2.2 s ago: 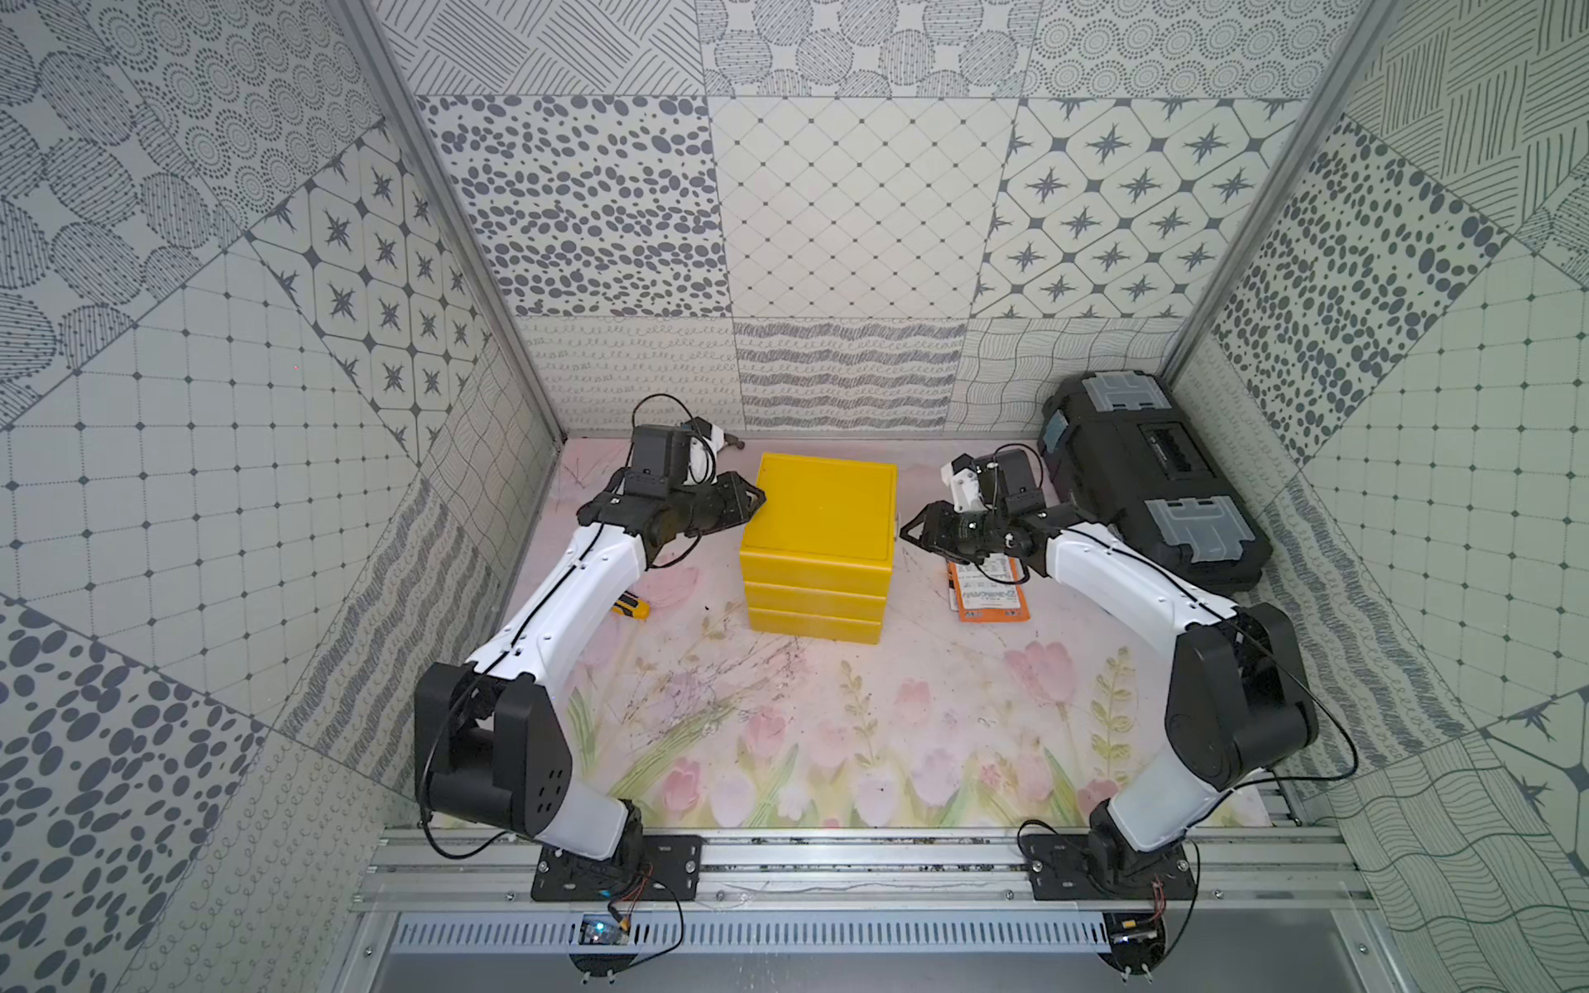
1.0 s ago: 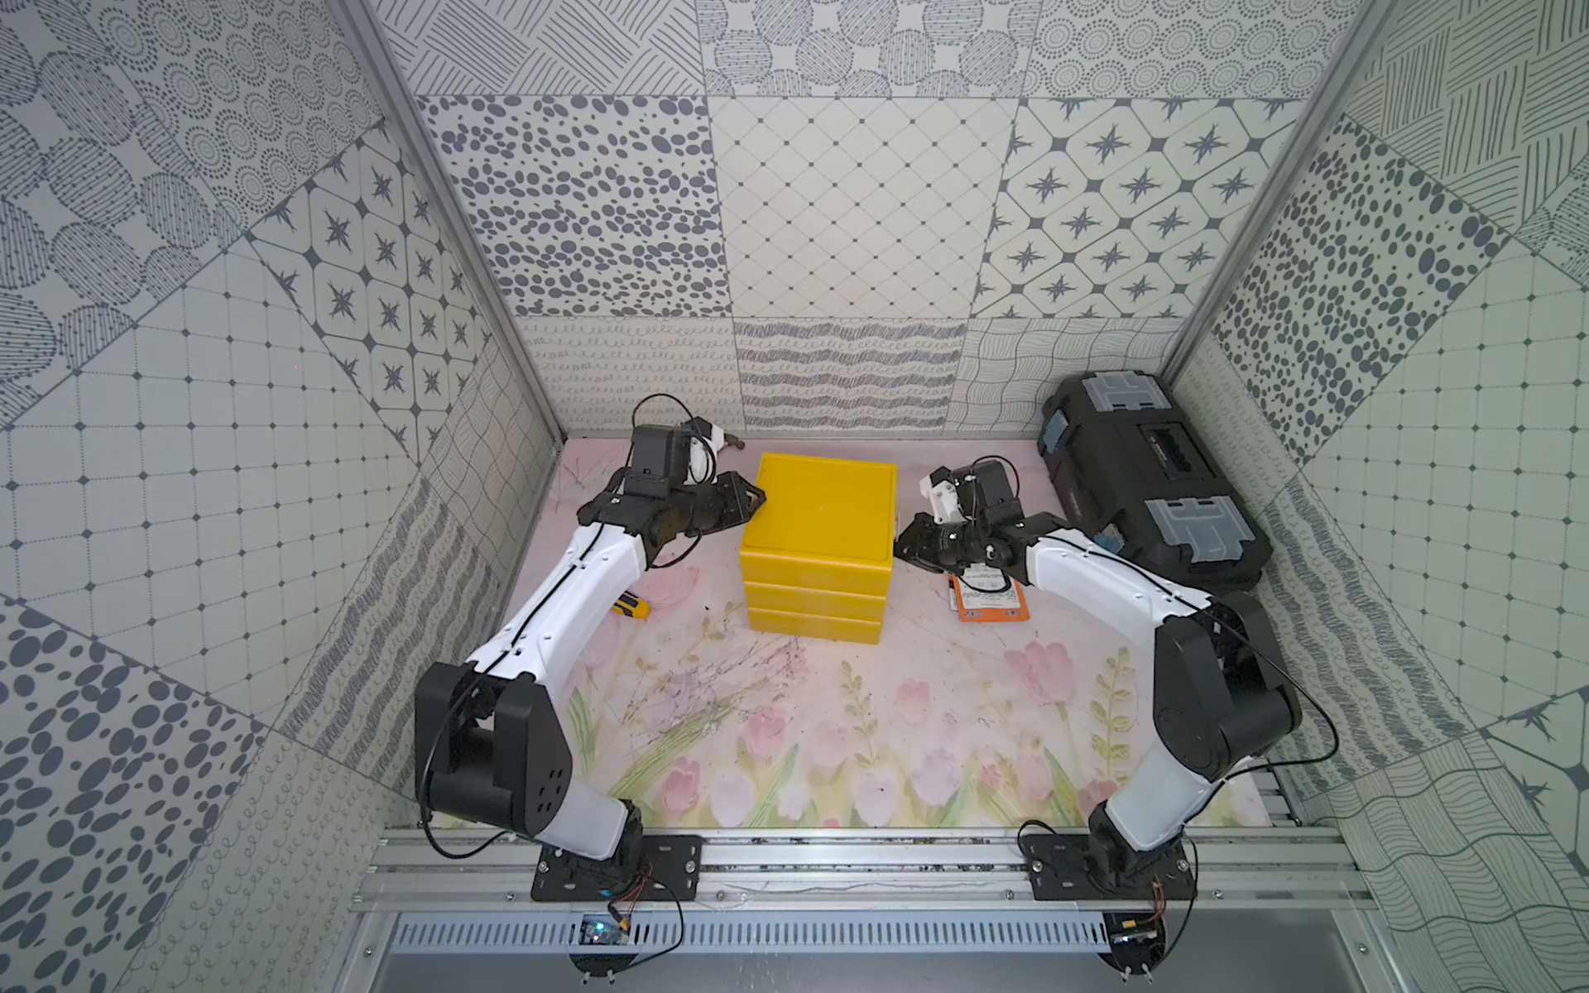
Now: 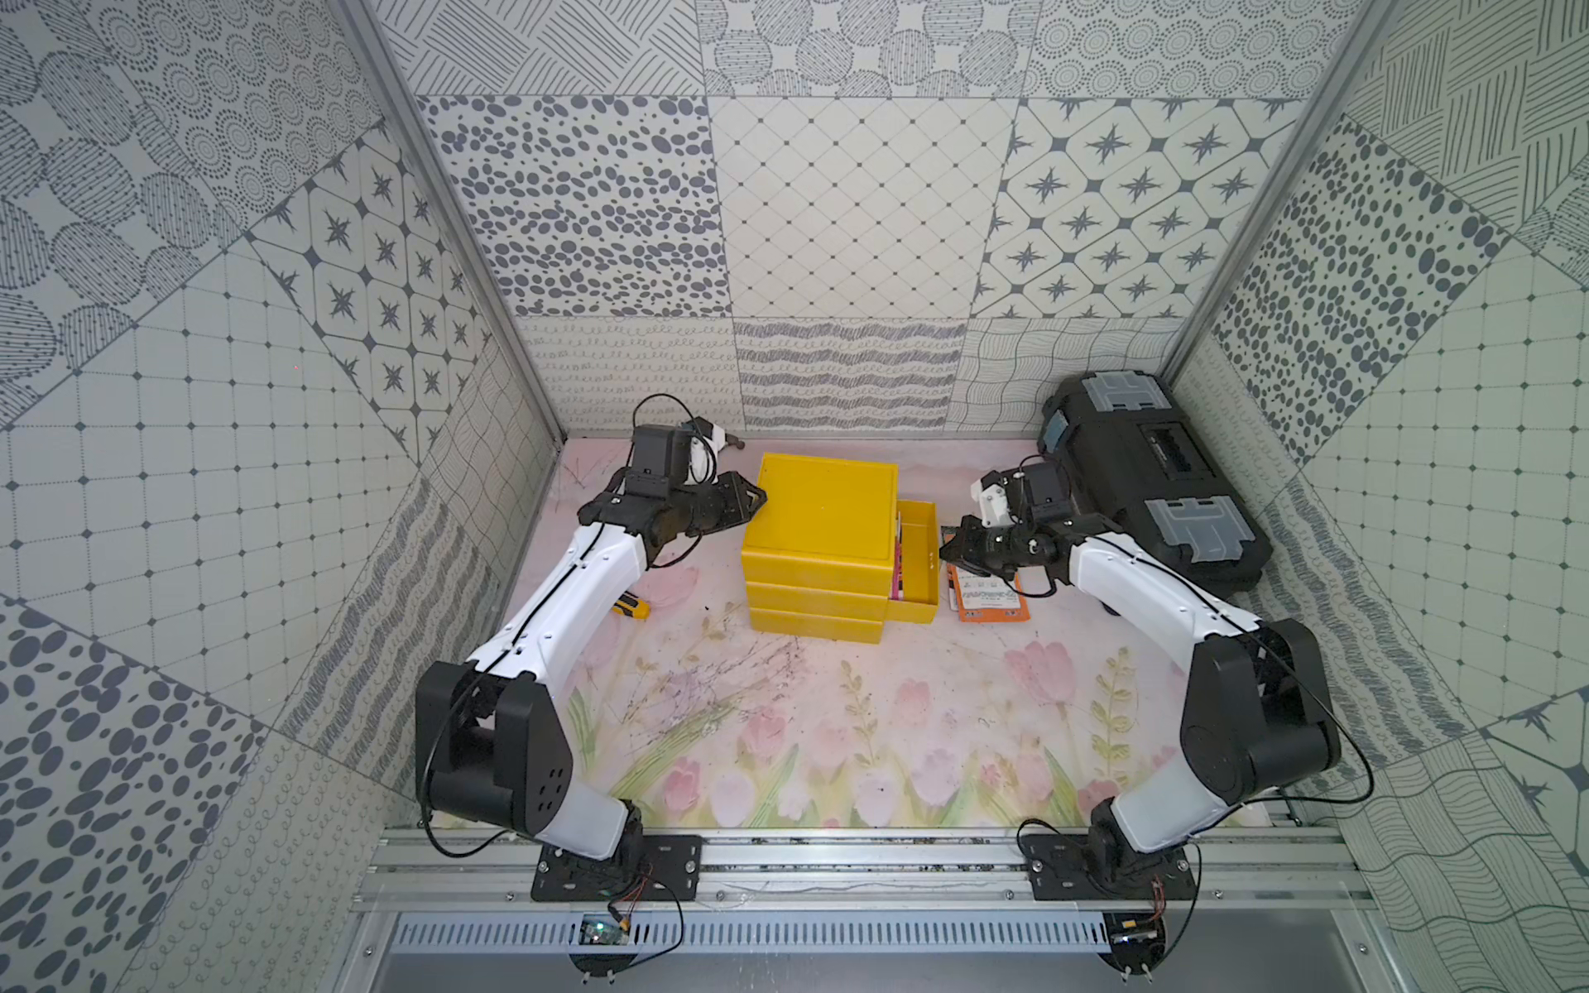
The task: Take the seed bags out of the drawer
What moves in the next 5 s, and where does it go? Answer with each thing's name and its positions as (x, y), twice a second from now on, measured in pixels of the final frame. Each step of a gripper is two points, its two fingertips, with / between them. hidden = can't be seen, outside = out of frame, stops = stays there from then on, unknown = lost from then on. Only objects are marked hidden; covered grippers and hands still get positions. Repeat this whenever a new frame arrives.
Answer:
yellow middle drawer: (869, 556) (893, 560) stops
pink-bordered white seed bag: (869, 559) (891, 560) (901, 561) (901, 561) (901, 561) (901, 561) (901, 561) (895, 560) (881, 557) (885, 549) (921, 545)
right gripper: (938, 554)/(938, 549) (963, 556)/(963, 550) (974, 552)/(975, 543) (952, 534)/(955, 524) (912, 537)/(917, 525) (908, 544)/(912, 530) (904, 548)/(907, 531) (904, 549)/(906, 534) (904, 549)/(904, 540) (906, 537)/(906, 532) (944, 521)/(944, 516)

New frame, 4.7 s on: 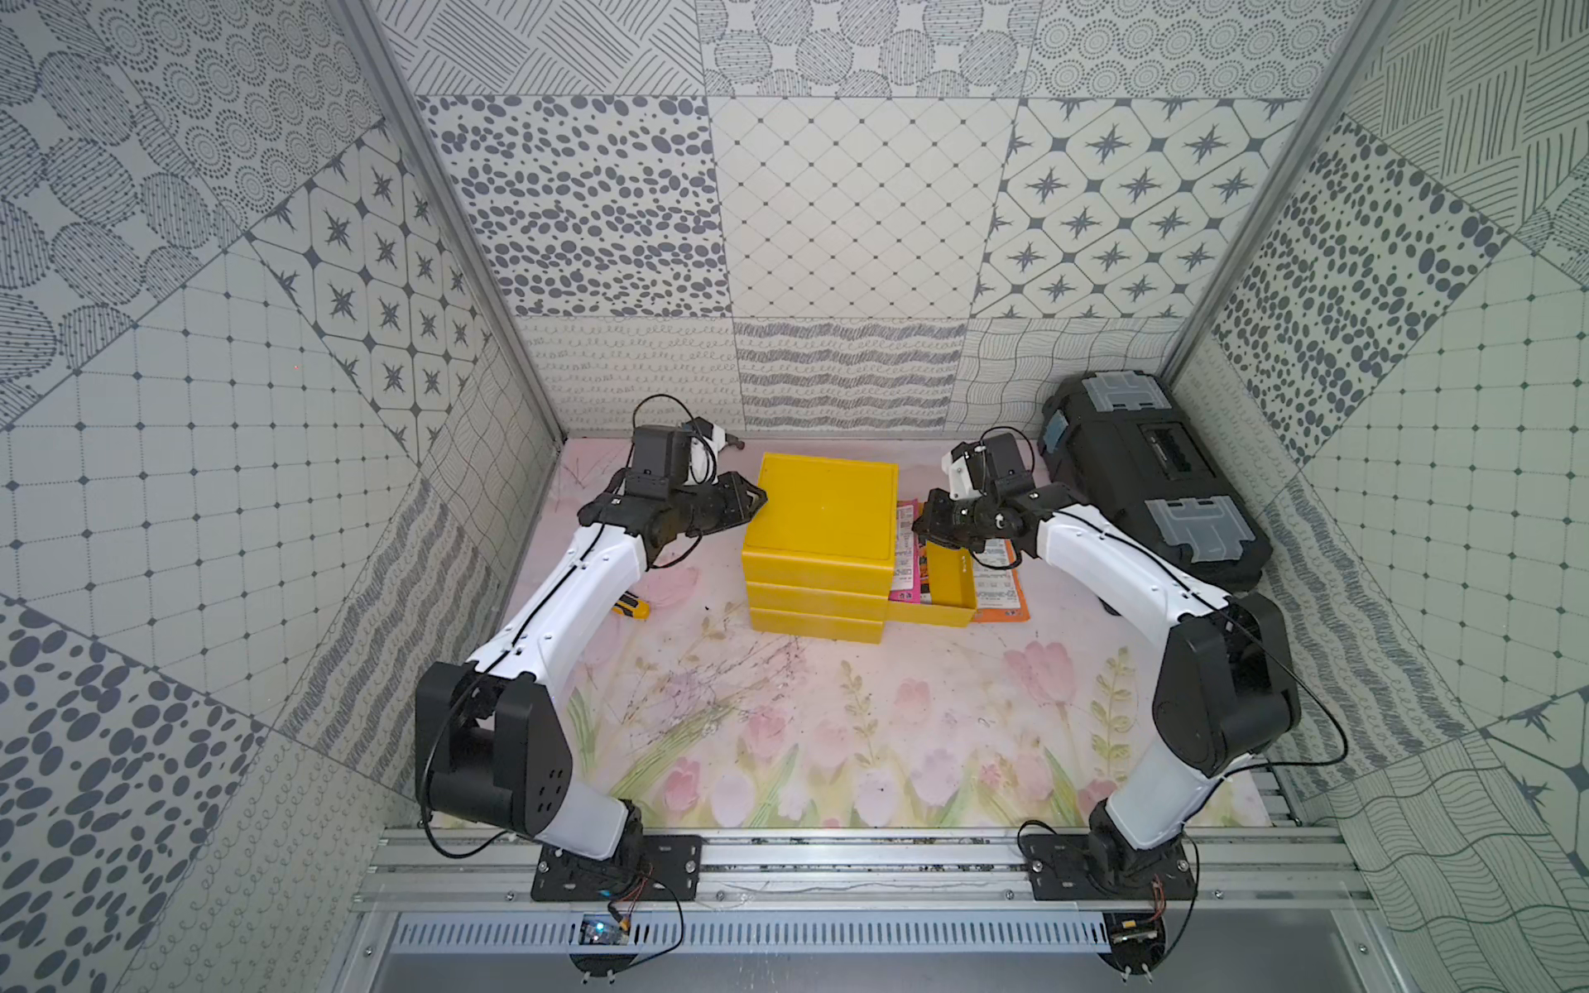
pink-bordered white seed bag: (891, 546) (941, 544) (1001, 532) (1033, 536) (998, 574) stops
right gripper: (911, 529)/(911, 524) (966, 516)/(966, 511) (1027, 508)/(1027, 503) (1059, 511)/(1059, 506) (1019, 542)/(1019, 536) (1010, 552)/(1010, 541) (1005, 543)/(1006, 526) (956, 543)/(957, 525) (921, 557)/(919, 536) (912, 558)/(910, 537) (908, 554)/(908, 534)

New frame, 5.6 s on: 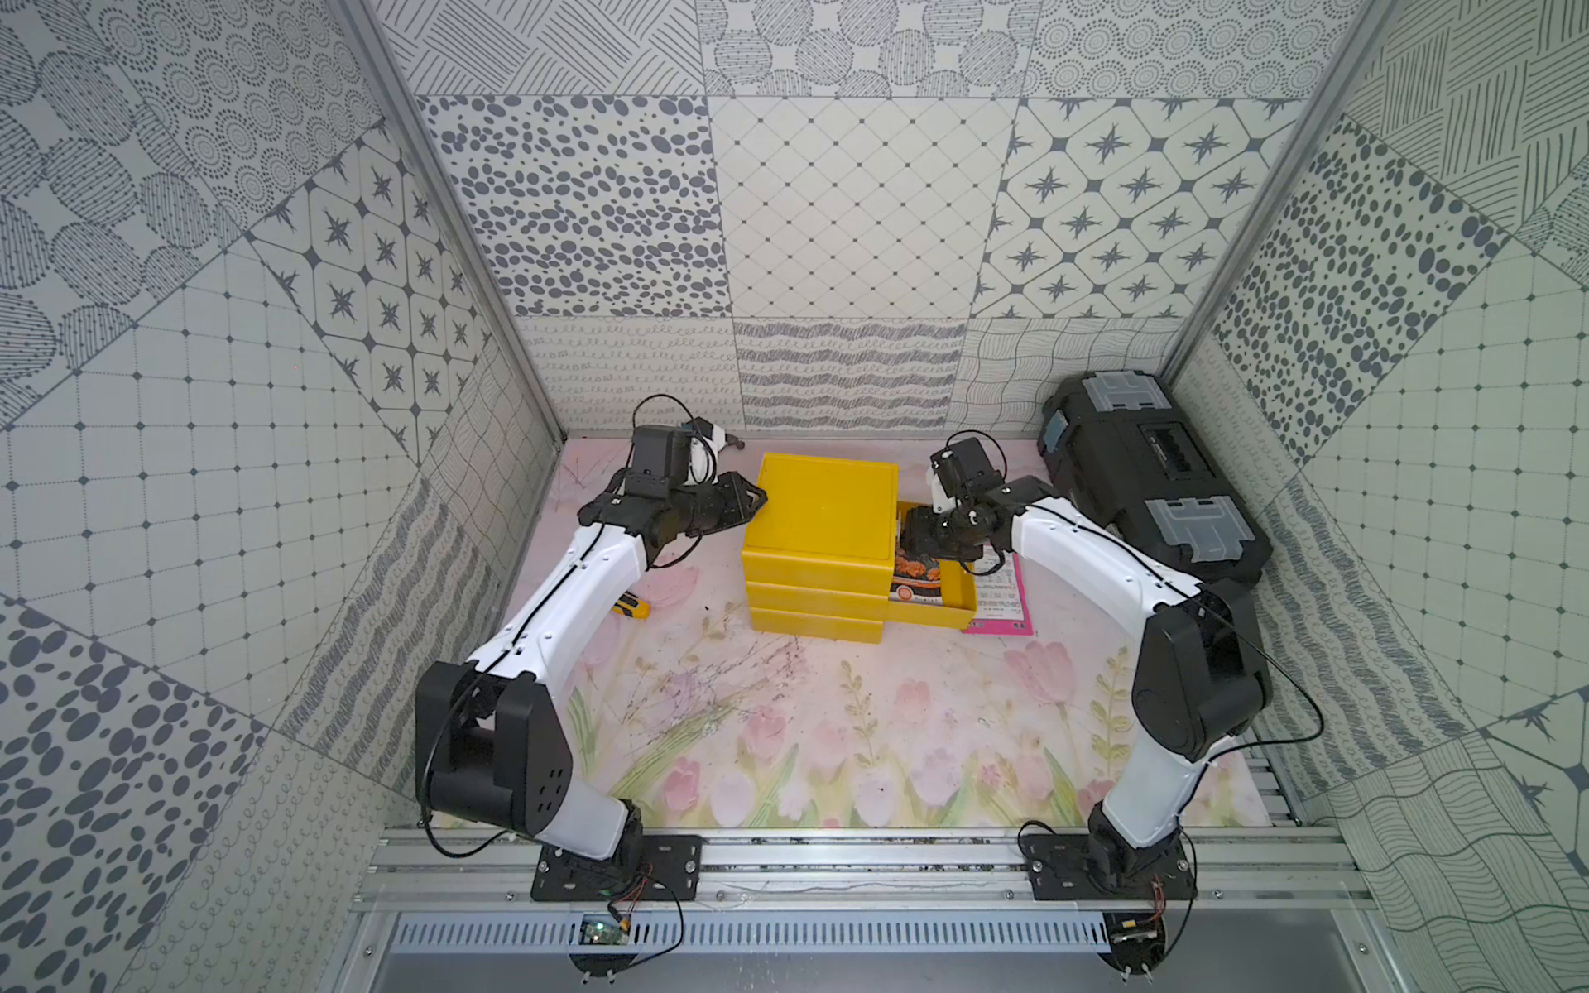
orange flower seed bag: (909, 561) (909, 561) (904, 561) (888, 560) (879, 559) (885, 554) (913, 547) (957, 548) (989, 559) (1002, 573) (996, 589)
right gripper: (904, 549)/(906, 531) (904, 552)/(904, 533) (901, 552)/(902, 534) (899, 548)/(900, 537) (900, 543)/(900, 537) (907, 533)/(907, 528) (936, 515)/(936, 510) (985, 513)/(985, 508) (1016, 523)/(1016, 518) (1024, 539)/(1024, 534) (1021, 553)/(1023, 540)

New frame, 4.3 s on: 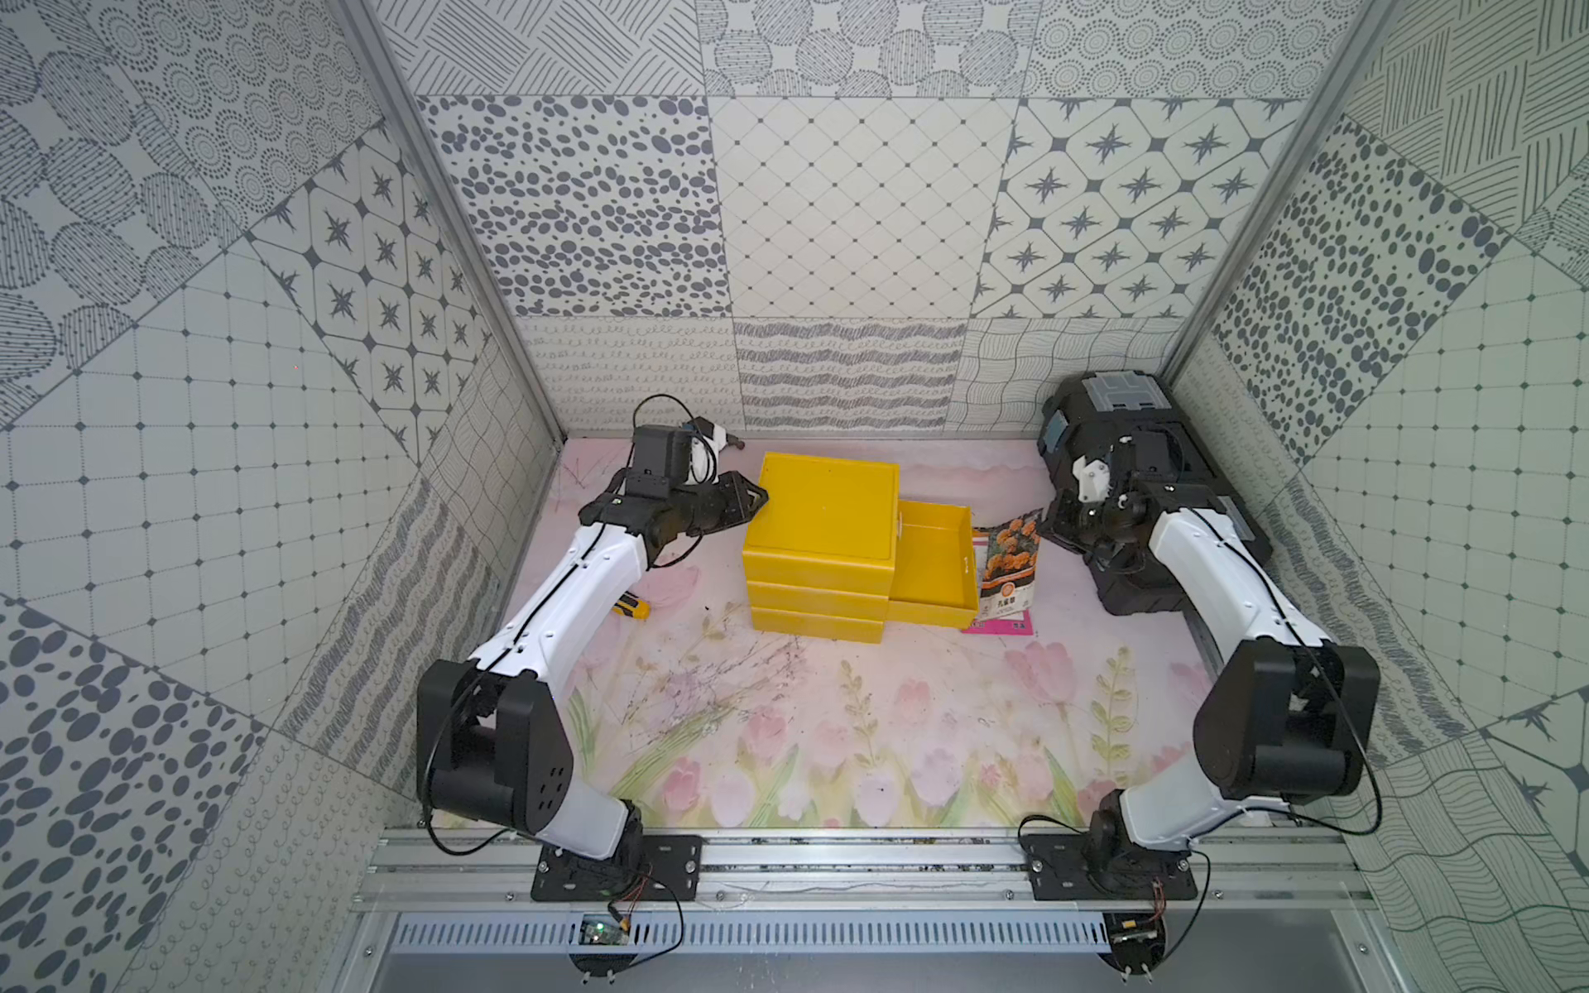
yellow middle drawer: (904, 564) (904, 564) (904, 564) (902, 563) (866, 559) (847, 557) (828, 555) stops
right gripper: (1035, 529)/(1035, 524) (1016, 550)/(1016, 542) (1007, 556)/(1009, 542) (974, 561)/(974, 548) (936, 556)/(938, 546) (917, 556)/(919, 546) (898, 556)/(900, 546) (887, 557)/(890, 547) stops

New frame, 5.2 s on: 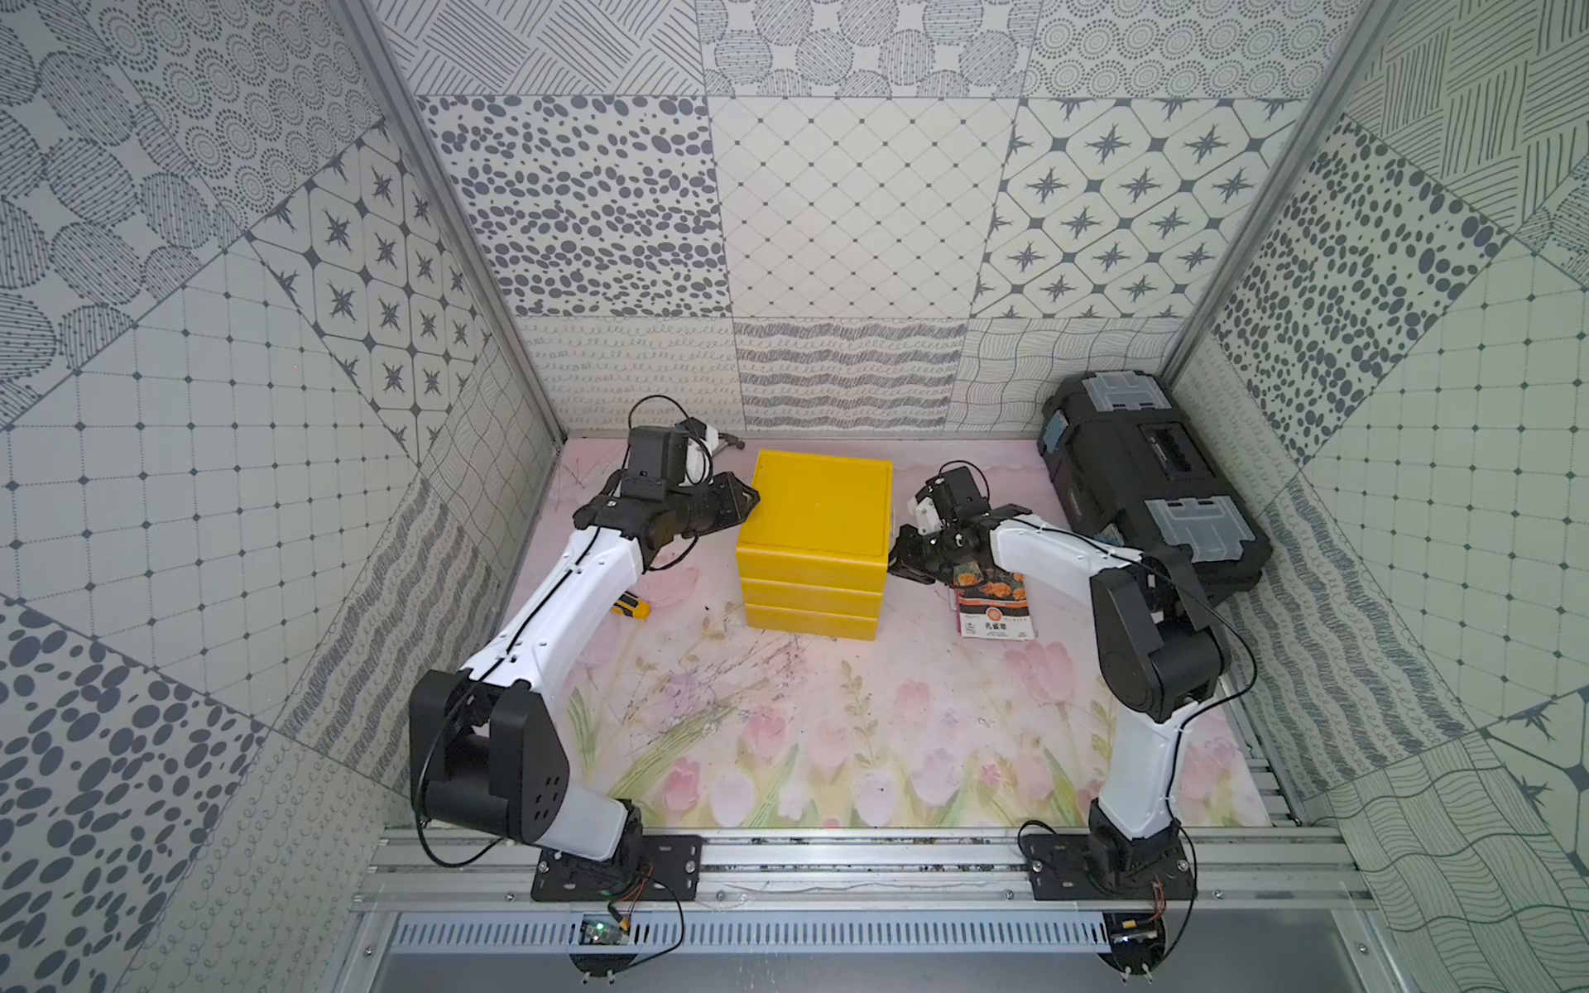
yellow bottom drawer: (814, 578) (832, 578) (881, 581) (888, 581) (889, 581) (889, 581) (889, 581) (882, 581) (900, 582) (916, 583) (916, 583)
right gripper: (884, 571)/(886, 561) (901, 571)/(901, 566) (946, 573)/(946, 568) (957, 555)/(959, 546) (908, 558)/(910, 548) (891, 569)/(894, 557) (889, 571)/(891, 559) (889, 571)/(891, 556) (912, 570)/(914, 553) stops

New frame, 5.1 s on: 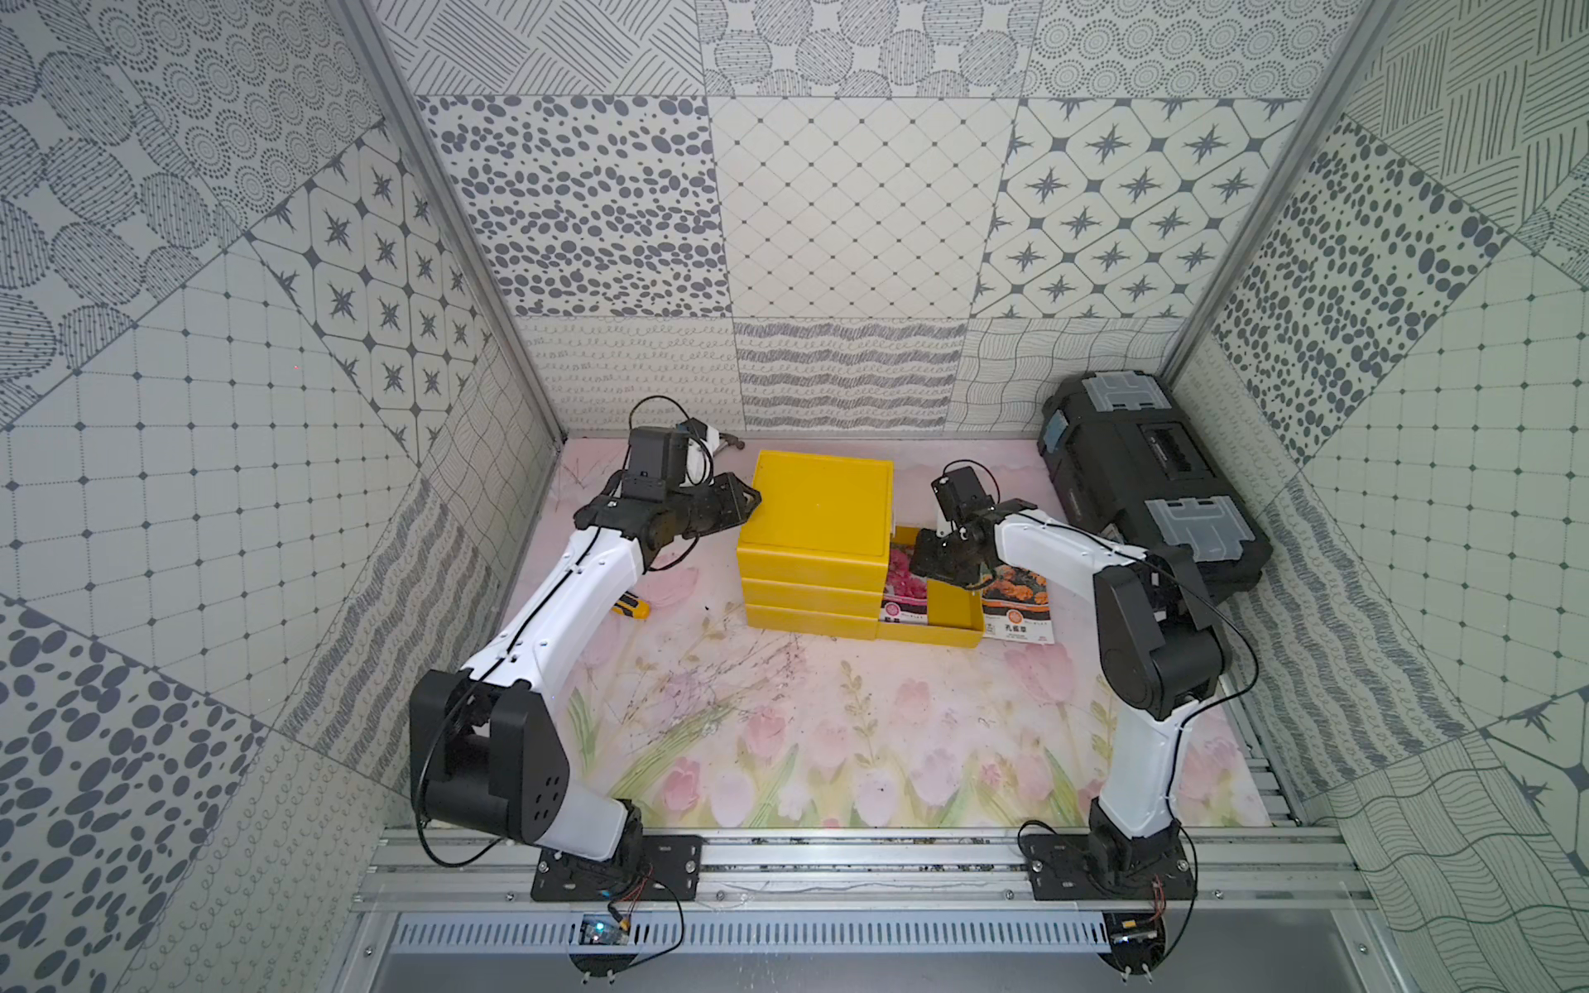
right gripper: (911, 571)/(916, 554) (906, 573)/(909, 556) (904, 573)/(906, 559) (904, 566)/(904, 559) (922, 556)/(922, 550) (928, 551)/(930, 544) (925, 555)/(929, 546) (928, 580)/(933, 568) (919, 594)/(924, 581) (912, 598)/(917, 585) (909, 604)/(914, 591)

